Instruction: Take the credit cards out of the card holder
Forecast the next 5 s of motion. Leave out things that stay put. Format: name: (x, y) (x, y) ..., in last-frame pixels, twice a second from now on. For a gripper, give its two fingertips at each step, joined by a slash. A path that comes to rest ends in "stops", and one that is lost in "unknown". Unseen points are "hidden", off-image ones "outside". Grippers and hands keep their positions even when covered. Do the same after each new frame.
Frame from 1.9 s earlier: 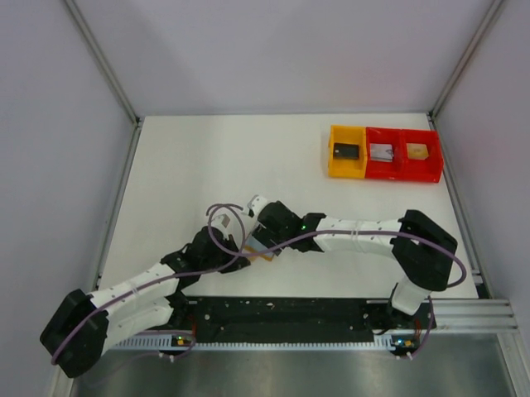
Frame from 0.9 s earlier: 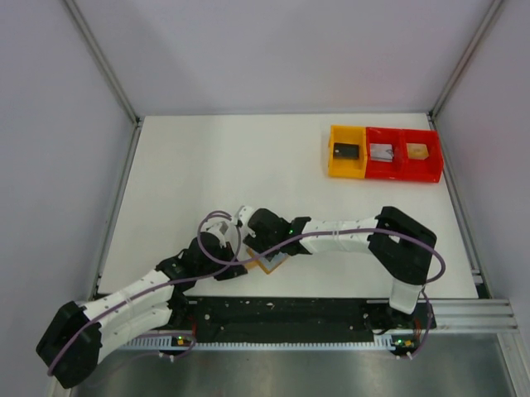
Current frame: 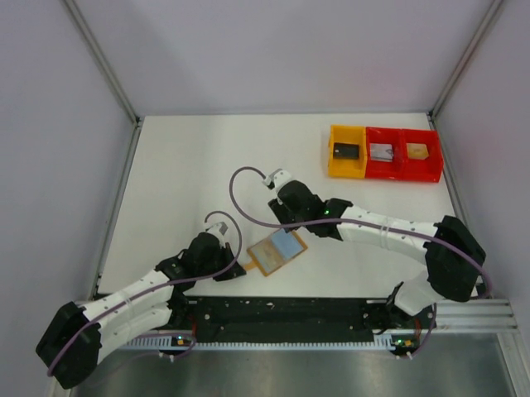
gold credit card with black stripe: (266, 256) (267, 257) (267, 257) (267, 257) (267, 257) (267, 257) hidden hidden (284, 243) stops
robot's left gripper: (244, 272)/(244, 272) (244, 272)/(244, 272) (244, 271)/(244, 271) (244, 271)/(244, 271) (244, 270)/(244, 270) (243, 271)/(243, 271) (243, 270)/(243, 270) (243, 268)/(243, 268) (241, 268)/(241, 268) (229, 248)/(243, 245) (253, 233)/(267, 230)
robot's right gripper: (281, 220)/(290, 213) (260, 259)/(275, 241) (265, 252)/(278, 238) (265, 254)/(280, 238) (257, 257)/(273, 240) (259, 257)/(275, 240) (259, 255)/(275, 238) (265, 245)/(281, 229) (293, 224)/(311, 212) (294, 229)/(304, 225) (292, 234)/(294, 234)

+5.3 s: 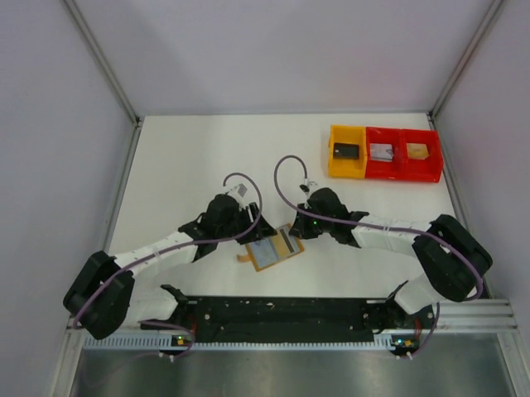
gold credit card with black stripe: (283, 242) (283, 242) (283, 243) (282, 244) (281, 246) (280, 247) (279, 248) stops
robot's left gripper: (264, 235)/(275, 231) (267, 241)/(274, 238) (272, 244)/(277, 242) (274, 246)/(275, 246) (274, 247)/(274, 247) (274, 248)/(274, 248) (273, 249)/(273, 249) stops
robot's right gripper: (290, 232)/(290, 232) (292, 240)/(292, 240) (292, 240)/(292, 240) (292, 241)/(292, 241) (291, 241)/(291, 241) (283, 237)/(283, 237) (287, 238)/(287, 238) (287, 238)/(287, 238) (285, 240)/(285, 240) stops

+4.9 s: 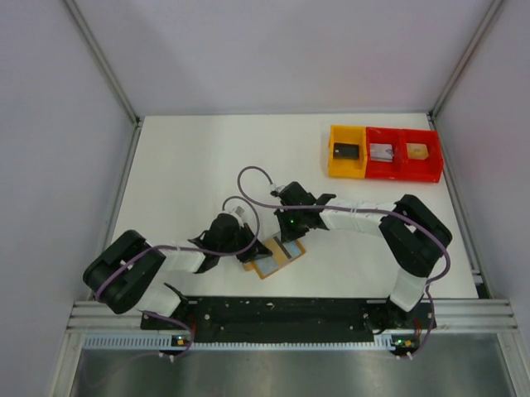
gold credit card with black stripe: (277, 251) (272, 254) (264, 258) (259, 256) (258, 250) (263, 241) (263, 240) (262, 239) (261, 235) (259, 216) hidden
robot's left gripper: (271, 252)/(271, 252) (266, 256)/(266, 256) (258, 259)/(258, 259) (253, 258)/(253, 258) (253, 252)/(253, 252) (257, 245)/(257, 245) (253, 241)/(260, 243) (251, 236)/(260, 239) (259, 236)/(261, 237) (258, 219)/(258, 219) (260, 217)/(260, 217)
robot's right gripper: (283, 241)/(283, 241) (284, 241)/(284, 241) (284, 240)/(284, 240) (286, 238)/(293, 234) (267, 237)/(282, 227) (264, 241)/(270, 235) (267, 236)/(267, 236) (266, 231)/(266, 231) (266, 228)/(266, 228) (272, 217)/(277, 214) (286, 195)/(303, 201)

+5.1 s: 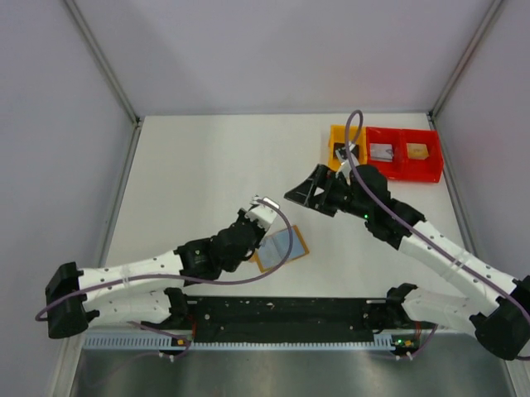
gold credit card with black stripe: hidden hidden hidden (297, 198) (290, 205) (288, 208) (282, 203) (281, 199) (281, 196) (281, 193) (333, 168)
robot's left gripper: (261, 215)/(261, 215) (270, 211)/(270, 211) (268, 206)/(276, 213) (246, 198)/(270, 211) (263, 207)/(273, 215) (275, 206)/(278, 211) (273, 202)/(273, 202) (266, 198)/(266, 198) (270, 198)/(270, 198) (269, 198)/(269, 197) (232, 202)/(245, 199)
robot's right gripper: (285, 195)/(302, 202) (271, 203)/(284, 209) (279, 204)/(279, 204) (305, 197)/(305, 198) (297, 205)/(297, 205) (296, 207)/(296, 207) (297, 211)/(298, 207) (290, 213)/(294, 212) (282, 201)/(284, 200) (283, 197)/(283, 197) (339, 172)/(339, 172)

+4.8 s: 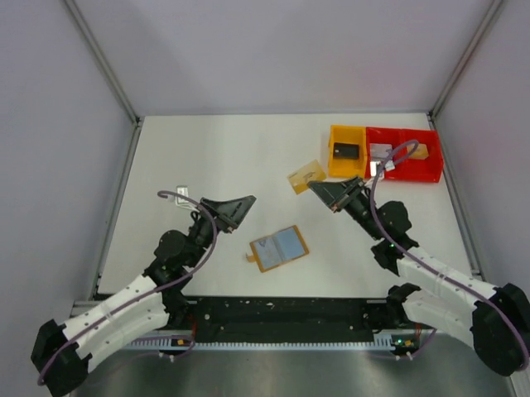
gold credit card with black stripe: (306, 177) (374, 155) (418, 138) (425, 138) (420, 146) (418, 151) stops
robot's left gripper: (248, 199)/(254, 196) (212, 211)/(234, 209) (210, 216)/(235, 215) (214, 217)/(239, 216) (214, 216)/(240, 216) (216, 218)/(240, 217) (229, 235)/(251, 232) (243, 255)/(259, 252) (247, 258)/(255, 257) (246, 258)/(253, 257) (249, 248)/(256, 247)
robot's right gripper: (310, 181)/(310, 181) (385, 155)/(385, 155) (425, 140)/(425, 140) (424, 141)/(424, 141) (414, 145)/(415, 146) (414, 144)/(421, 159) (387, 135)/(405, 150) (298, 211)/(319, 208) (274, 240)/(287, 235) (270, 240)/(275, 239) (272, 244)/(275, 244)

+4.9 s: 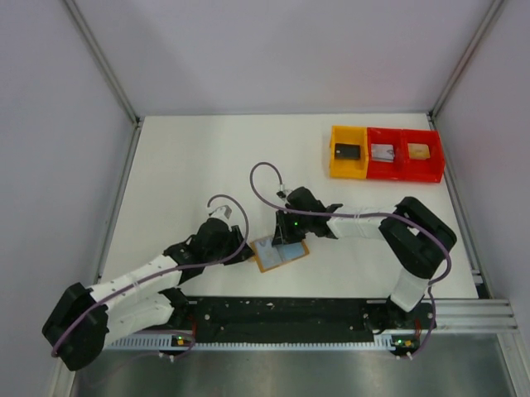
tan card holder with clear sleeves: (279, 249) (279, 250) (280, 251) (280, 251) (280, 251) (279, 251) (278, 251) (274, 247) (266, 249) stops
robot's left gripper: (246, 254)/(253, 252) (260, 247)/(264, 246) (262, 252)/(262, 252) (264, 251)/(264, 251) (258, 253)/(260, 253) (246, 261)/(250, 260) (247, 262)/(248, 262) stops
robot's right gripper: (273, 244)/(276, 244) (272, 244)/(274, 244) (273, 245)/(275, 244) (277, 246)/(277, 246) (279, 245)/(279, 245) (265, 255)/(282, 245) (263, 263)/(284, 247) (266, 260)/(287, 243) (278, 246)/(300, 228) (260, 252)/(278, 230) (257, 255)/(275, 234)

